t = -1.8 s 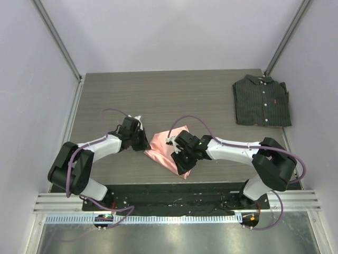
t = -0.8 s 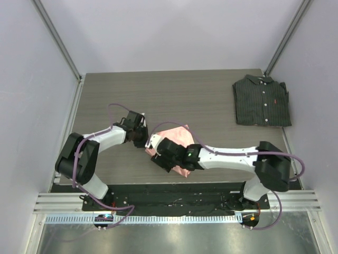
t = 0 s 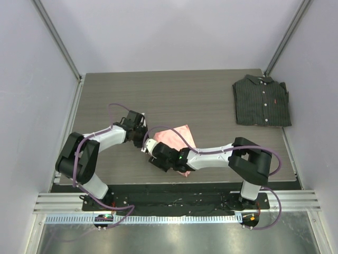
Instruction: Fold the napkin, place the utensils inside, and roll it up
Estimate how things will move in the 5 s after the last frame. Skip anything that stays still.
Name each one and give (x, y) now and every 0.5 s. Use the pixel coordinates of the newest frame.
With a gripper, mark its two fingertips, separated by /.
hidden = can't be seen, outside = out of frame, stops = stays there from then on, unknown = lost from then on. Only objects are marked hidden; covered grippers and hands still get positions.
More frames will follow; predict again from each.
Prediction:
pink satin napkin: (173, 149) (173, 151) (173, 153) (173, 153) (174, 154) (173, 153) (173, 150) (173, 150) (173, 153) (174, 156) (175, 157)
robot's left gripper: (151, 147)/(151, 147) (139, 146)/(152, 143) (132, 148)/(146, 145) (141, 150)/(151, 148) (148, 149)/(151, 149) (152, 147)/(152, 147) (152, 147)/(152, 147) (152, 148)/(152, 148) (140, 148)/(152, 145) (140, 152)/(149, 150) (148, 153)/(153, 152)
robot's right gripper: (161, 163)/(167, 154) (160, 162)/(163, 158) (160, 167)/(162, 164) (161, 166)/(162, 164) (162, 165)/(163, 164) (163, 161)/(167, 158) (159, 166)/(165, 156) (164, 164)/(168, 156) (163, 164)/(165, 161) (165, 168)/(166, 167) (165, 167)/(166, 166)

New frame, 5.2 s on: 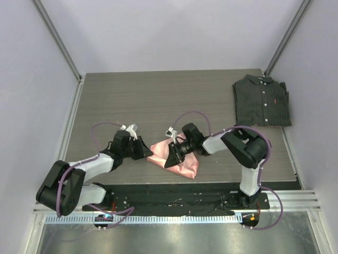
robot's left gripper: (151, 153)/(152, 153) (152, 151)/(153, 151) (152, 152)/(152, 152) (152, 152)/(152, 152) (143, 149)/(150, 146) (143, 149)/(148, 148) (146, 152)/(148, 151) (148, 154)/(148, 154) (150, 151)/(150, 151) (151, 151)/(151, 151) (139, 149)/(151, 145)
robot's right gripper: (165, 167)/(166, 166) (167, 162)/(173, 155) (165, 168)/(170, 157) (167, 166)/(171, 158) (166, 163)/(168, 160) (164, 164)/(165, 163) (163, 166)/(164, 165) (165, 164)/(168, 161) (160, 167)/(165, 156) (163, 167)/(167, 158) (163, 164)/(165, 162)

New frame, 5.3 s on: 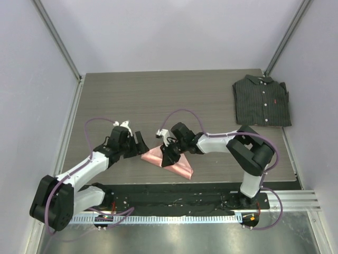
robot's left gripper: (137, 152)/(148, 149) (142, 154)/(150, 152) (147, 155)/(147, 155) (147, 154)/(147, 154) (147, 155)/(147, 154) (145, 154)/(149, 153) (133, 148)/(145, 145) (139, 151)/(149, 148) (147, 152)/(150, 151) stops
robot's right gripper: (162, 166)/(163, 164) (162, 167)/(162, 167) (162, 166)/(164, 163) (159, 162)/(164, 152) (161, 168)/(165, 158) (162, 163)/(164, 159) (164, 163)/(165, 162) (163, 164)/(164, 163) (163, 164)/(164, 164) (161, 152)/(166, 146) (157, 167)/(162, 154)

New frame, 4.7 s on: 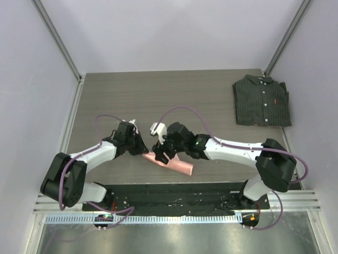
robot's left gripper: (147, 151)/(148, 151) (147, 153)/(148, 153) (148, 153)/(148, 153) (134, 150)/(148, 146) (137, 153)/(149, 150) (143, 153)/(150, 152) (147, 154)/(148, 153) (145, 152)/(145, 152) (145, 153)/(145, 153) (143, 153)/(147, 152) (133, 147)/(144, 144)
robot's right gripper: (156, 158)/(162, 148) (159, 167)/(164, 155) (161, 165)/(165, 155) (161, 163)/(162, 160) (161, 165)/(161, 164) (160, 165)/(161, 164) (160, 165)/(161, 164) (160, 160)/(165, 151) (161, 165)/(165, 154) (162, 161)/(163, 157) (162, 162)/(163, 160)

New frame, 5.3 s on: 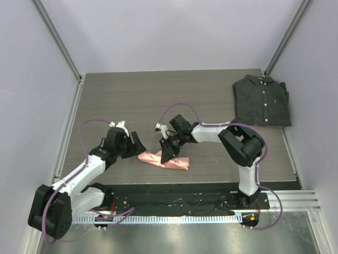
robot's left gripper: (134, 152)/(145, 148) (141, 153)/(146, 151) (144, 151)/(144, 151) (145, 151)/(145, 151) (145, 152)/(146, 152) (134, 149)/(147, 144) (137, 149)/(148, 146) (143, 149)/(147, 148) stops
robot's right gripper: (162, 163)/(163, 162) (162, 162)/(163, 162) (161, 157)/(167, 153) (159, 166)/(165, 152) (162, 162)/(165, 154) (163, 163)/(164, 160) (161, 163)/(162, 162) (161, 163)/(162, 162) (161, 158)/(166, 155) (160, 163)/(165, 150) (160, 162)/(164, 150)

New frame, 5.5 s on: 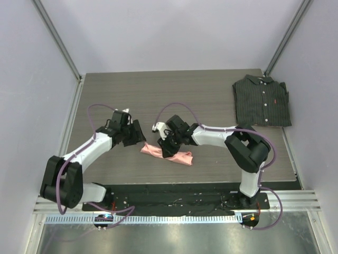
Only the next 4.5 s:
robot's left gripper: (136, 143)/(145, 140) (138, 145)/(146, 142) (144, 144)/(150, 142) (150, 145)/(150, 145) (150, 143)/(150, 143) (150, 140)/(150, 140) (150, 140)/(150, 140) (137, 137)/(148, 134) (136, 136)/(146, 132) (142, 135)/(151, 132)
robot's right gripper: (164, 156)/(166, 154) (163, 157)/(164, 156) (163, 159)/(164, 159) (162, 158)/(166, 156) (165, 149)/(171, 145) (163, 159)/(170, 153) (162, 160)/(170, 153) (161, 154)/(167, 149) (161, 155)/(164, 152) (161, 158)/(164, 156)

